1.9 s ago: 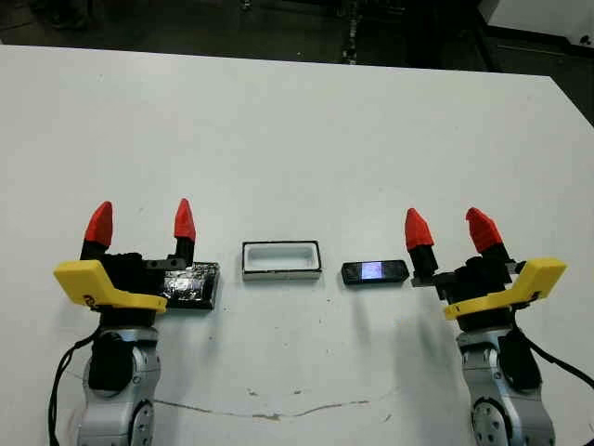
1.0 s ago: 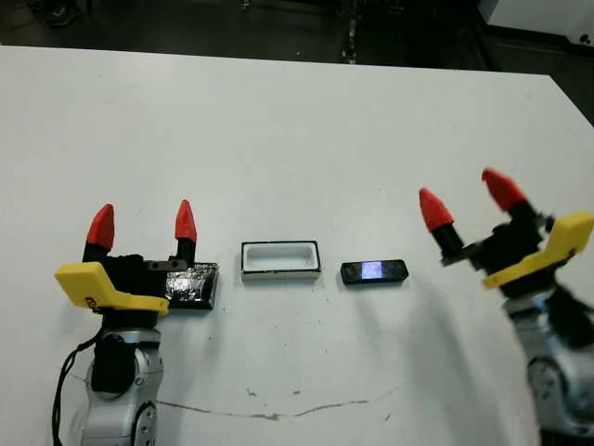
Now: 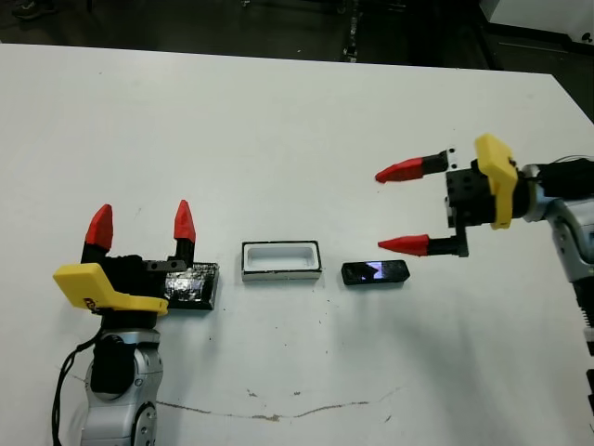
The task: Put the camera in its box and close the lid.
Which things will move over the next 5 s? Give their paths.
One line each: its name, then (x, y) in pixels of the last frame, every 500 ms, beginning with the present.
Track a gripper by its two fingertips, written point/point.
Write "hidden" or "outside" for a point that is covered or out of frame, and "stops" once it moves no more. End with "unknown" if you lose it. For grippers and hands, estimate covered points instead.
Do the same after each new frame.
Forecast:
black camera: (375, 272) (375, 272) (375, 272) (375, 272) (375, 272) (375, 272) (375, 272) (375, 272) (375, 272) (374, 272) (353, 227)
right gripper: (378, 244)/(375, 177) (372, 257)/(369, 196) (366, 269)/(363, 214) (362, 277)/(358, 232) (361, 275)/(357, 247) (367, 296)/(355, 244) (368, 305)/(354, 245) (365, 303)/(354, 247) (356, 289)/(352, 259) (356, 284)/(353, 261) (333, 236)/(335, 213)

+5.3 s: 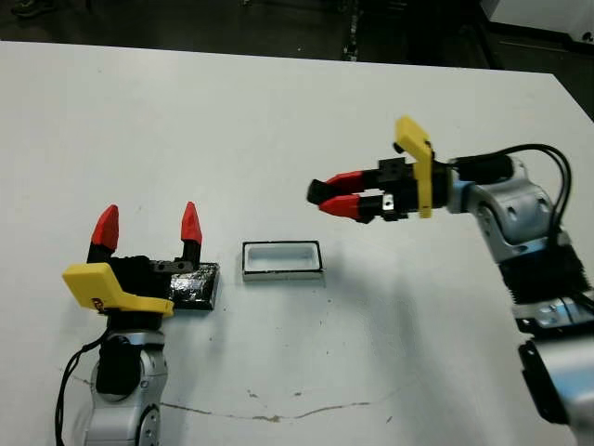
black camera: (341, 200) (285, 222) (276, 240) (276, 245) (278, 250) (283, 252) stops
left gripper: (114, 205)/(190, 202) (104, 203)/(181, 198) (90, 200)/(169, 193) (92, 199)/(171, 193) (93, 199)/(173, 193) (93, 199)/(173, 193) (94, 199)/(173, 193) (96, 199)/(174, 194) (99, 199)/(177, 194) (99, 199)/(177, 194) (81, 162)/(171, 180)
right gripper: (319, 207)/(324, 184) (265, 230)/(267, 207) (256, 250)/(259, 227) (254, 255)/(257, 232) (256, 260)/(260, 237) (262, 262)/(265, 240) (270, 266)/(272, 242) (285, 277)/(282, 240) (306, 261)/(306, 209) (329, 203)/(350, 148) (391, 224)/(421, 209)

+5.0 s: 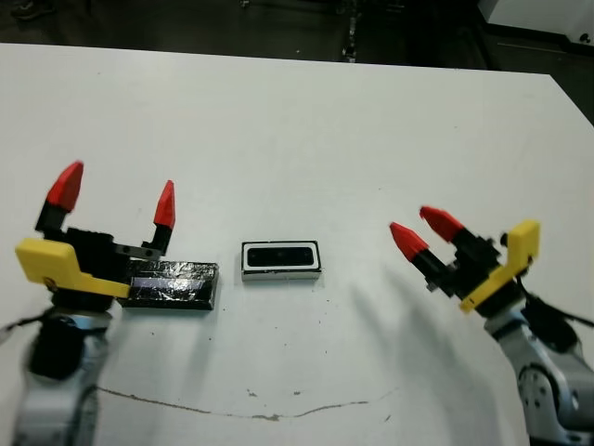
glossy black box lid: (169, 284) (169, 284) (169, 284) (169, 284) (169, 284) (169, 284) (169, 284) (169, 284) (169, 284) (170, 278) (172, 263)
left gripper: (81, 162)/(171, 180) (119, 117)/(174, 191) (174, 176)/(162, 260) (184, 217)/(170, 302) (190, 233)/(181, 314) (199, 237)/(190, 315) (209, 241)/(198, 315) (210, 248)/(195, 319) (201, 251)/(186, 316) (199, 248)/(191, 297) (198, 249)/(194, 277)
right gripper: (391, 224)/(421, 209) (401, 232)/(410, 229) (407, 231)/(412, 228) (406, 232)/(410, 229) (405, 236)/(409, 232) (405, 239)/(409, 235) stops

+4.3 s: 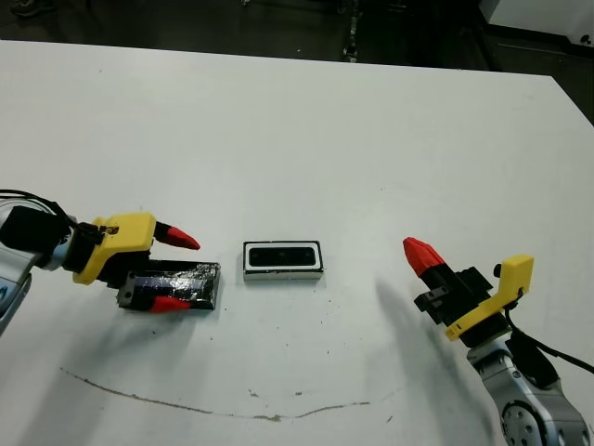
glossy black box lid: (169, 284) (171, 269) (174, 254) (175, 248) stops
left gripper: (200, 247)/(190, 305) (199, 249)/(193, 285) (198, 250)/(195, 265) (200, 235)/(199, 244) (204, 208)/(205, 224) (188, 189)/(188, 224) (193, 195)/(190, 244) (198, 202)/(192, 264) (199, 207)/(191, 269) (200, 220)/(191, 280) (200, 219)/(193, 278)

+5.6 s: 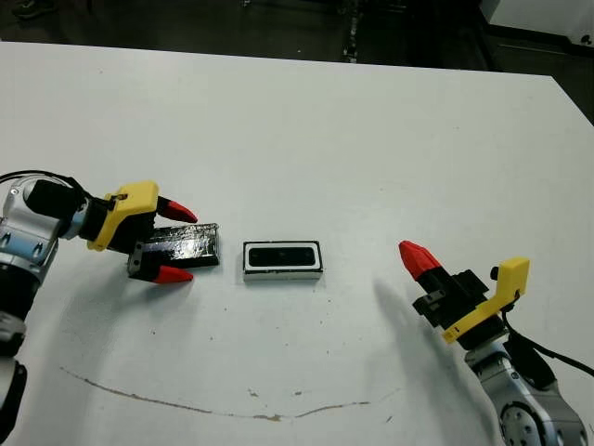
glossy black box lid: (175, 248) (175, 248) (173, 249) (175, 244) (209, 237) (231, 237) (244, 242) (258, 246) (269, 246) (278, 246) (283, 251)
left gripper: (197, 222)/(193, 277) (198, 227)/(194, 277) (195, 230)/(196, 269) (193, 223)/(199, 261) (224, 213)/(234, 252) (243, 212)/(256, 251) (256, 216)/(269, 256) (269, 221)/(281, 260) (279, 220)/(293, 259) (290, 221)/(303, 259) (299, 229)/(308, 269)
right gripper: (400, 244)/(405, 241) (400, 244)/(405, 241) (400, 244)/(405, 241) (400, 243)/(405, 240) (399, 244)/(403, 240) (398, 245)/(402, 241) (396, 245)/(401, 241) (395, 245)/(400, 242) (395, 245)/(400, 242) (400, 243)/(405, 239) (429, 229)/(434, 225)

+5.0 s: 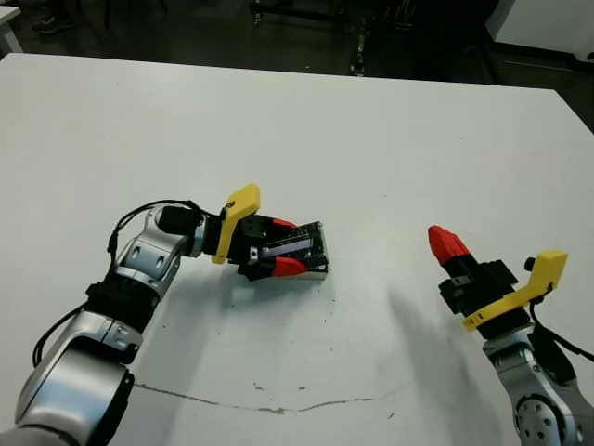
left gripper: (299, 229)/(308, 269) (301, 230)/(312, 269) (305, 231)/(316, 270) (313, 232)/(321, 275) (320, 232)/(326, 280) (328, 228)/(333, 281) (332, 209)/(344, 265) (320, 166)/(347, 218) (288, 145)/(325, 186) (263, 188)/(295, 207) (285, 235)/(296, 243)
right gripper: (429, 229)/(434, 225) (428, 228)/(433, 224) (426, 228)/(432, 225) (425, 230)/(430, 227) (423, 232)/(429, 229) (421, 234)/(427, 231) (419, 234)/(425, 231) stops

